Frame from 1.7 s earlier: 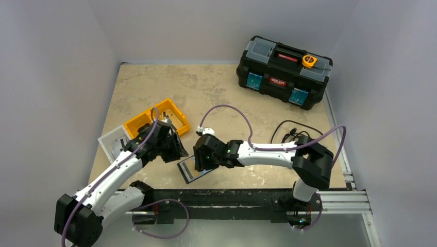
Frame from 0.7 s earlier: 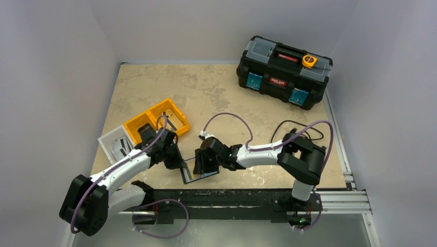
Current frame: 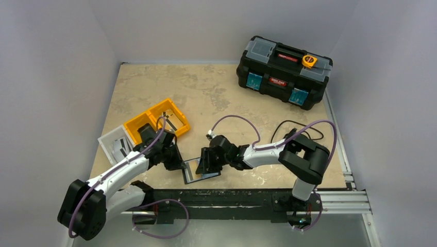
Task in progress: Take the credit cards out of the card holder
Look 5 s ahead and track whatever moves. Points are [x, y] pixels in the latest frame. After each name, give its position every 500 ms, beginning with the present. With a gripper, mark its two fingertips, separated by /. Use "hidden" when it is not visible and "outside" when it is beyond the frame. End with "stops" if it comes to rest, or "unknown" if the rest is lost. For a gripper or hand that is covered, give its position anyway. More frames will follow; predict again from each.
gold credit card: [196, 169] [198, 168] [199, 168] [200, 168] [200, 167] [201, 167] [202, 167] [203, 167] [205, 162] [207, 157] [209, 152]
robot's left gripper: [185, 167]/[186, 166] [186, 169]/[187, 169] [190, 169]/[191, 168] [191, 168]/[192, 168] [191, 168]/[192, 168] [191, 168]/[192, 168] [190, 168]/[191, 168] [189, 167]/[190, 167] [189, 167]/[190, 167] [188, 167]/[189, 167] [188, 154]/[198, 151]
robot's right gripper: [196, 172]/[202, 172] [196, 171]/[202, 172] [197, 172]/[203, 173] [201, 171]/[204, 172] [203, 169]/[205, 170] [203, 170]/[204, 171] [205, 170]/[206, 170] [207, 168]/[209, 169] [206, 168]/[206, 168] [215, 163]/[216, 163] [212, 153]/[213, 153]

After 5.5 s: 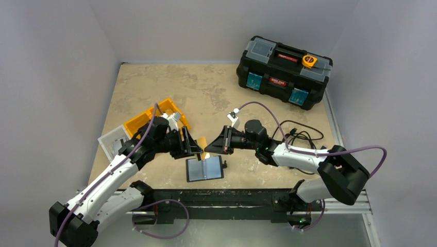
gold credit card: [202, 148] [195, 141] [188, 134] [181, 130] [173, 126] [169, 124] stops
robot's left gripper: [194, 153]/[202, 150] [200, 150]/[200, 149] [183, 131]/[183, 131] [173, 114]/[173, 113] [173, 118]/[174, 117] [164, 117]/[172, 112] [168, 143]/[177, 140] [172, 159]/[182, 156] [173, 161]/[183, 159] [176, 164]/[185, 161] [189, 169]/[195, 167]
robot's right gripper: [205, 149]/[205, 149] [205, 150]/[208, 151] [211, 141]/[223, 144] [218, 142]/[231, 145] [219, 141]/[232, 144] [215, 145]/[230, 147] [198, 159]/[213, 157] [193, 167]/[207, 164] [194, 169]/[205, 166] [201, 168]/[202, 168] [201, 168]/[202, 168]

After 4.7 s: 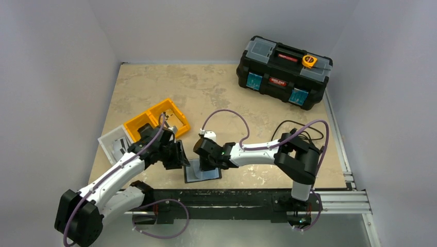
robot's left gripper: [182, 166]/[189, 164] [193, 170]/[197, 169] [195, 168]/[195, 167] [200, 169]/[202, 168] [212, 168]/[218, 167] [200, 155]/[209, 153] [176, 161]/[185, 156] [176, 164]/[185, 159] [182, 166]/[188, 162] [187, 169]/[192, 167] [188, 170]/[193, 167]
robot's right gripper: [201, 168]/[202, 168] [201, 168]/[202, 168] [201, 167]/[205, 166] [211, 158]/[219, 157] [223, 159]/[231, 159] [215, 162]/[223, 161] [195, 166]/[203, 164] [196, 169]/[202, 166] stops

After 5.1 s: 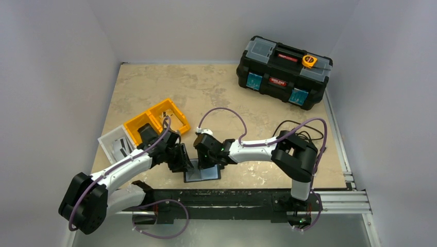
dark credit card with black stripe: hidden hidden hidden hidden hidden hidden [206, 168] [206, 168] [206, 168] [202, 168] [192, 166]
robot's left gripper: [188, 170]/[193, 167] [187, 170]/[192, 168] [190, 170]/[191, 170] [190, 169]/[191, 169] [202, 165]/[208, 164] [205, 160]/[212, 158] [192, 168]/[195, 166] [196, 167]/[199, 166] [200, 167]/[201, 167] [196, 167]/[197, 166] [189, 164]/[190, 164]
robot's right gripper: [199, 168]/[200, 167] [199, 168]/[200, 168] [199, 167]/[200, 167] [200, 168]/[206, 166] [214, 163]/[222, 162] [220, 164]/[226, 163] [210, 163]/[211, 163] stops

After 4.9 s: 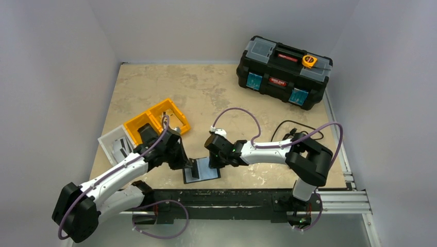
dark credit card with black stripe: [195, 169] [181, 155] [151, 130] [151, 132] [149, 134] [148, 134] hidden hidden hidden [148, 134] [148, 134]
robot's left gripper: [191, 165]/[191, 165] [178, 153]/[178, 152] [148, 125]/[149, 125] [146, 124]/[147, 123] [142, 127]/[150, 121] [163, 144]/[173, 140] [162, 153]/[172, 148] [165, 153]/[175, 148] [181, 164]/[188, 161] [190, 166]/[193, 165] [191, 164]/[192, 163]
robot's right gripper: [211, 165]/[212, 165] [204, 156]/[215, 155] [201, 149]/[220, 146] [207, 154]/[227, 150] [207, 157]/[226, 152] [193, 165]/[211, 159] [188, 173]/[199, 168] [192, 172]/[197, 170] [196, 171]/[197, 170] [196, 171]/[197, 170] [195, 171]/[204, 168]

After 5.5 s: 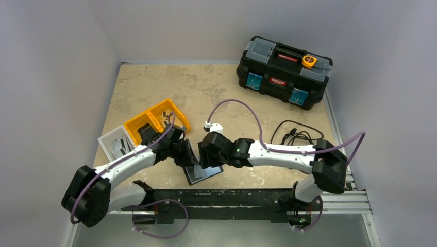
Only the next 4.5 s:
robot's left gripper: [196, 164]/[199, 163] [210, 158]/[216, 155] [195, 153]/[203, 150] [185, 168]/[187, 167] [187, 169]/[188, 169] stops
robot's right gripper: [201, 163]/[212, 160] [214, 161]/[226, 159] [206, 164]/[215, 162] [195, 171]/[201, 169] [196, 171]/[203, 169] [195, 172]/[201, 170] [198, 170]/[203, 170] [201, 171]/[204, 171] stops

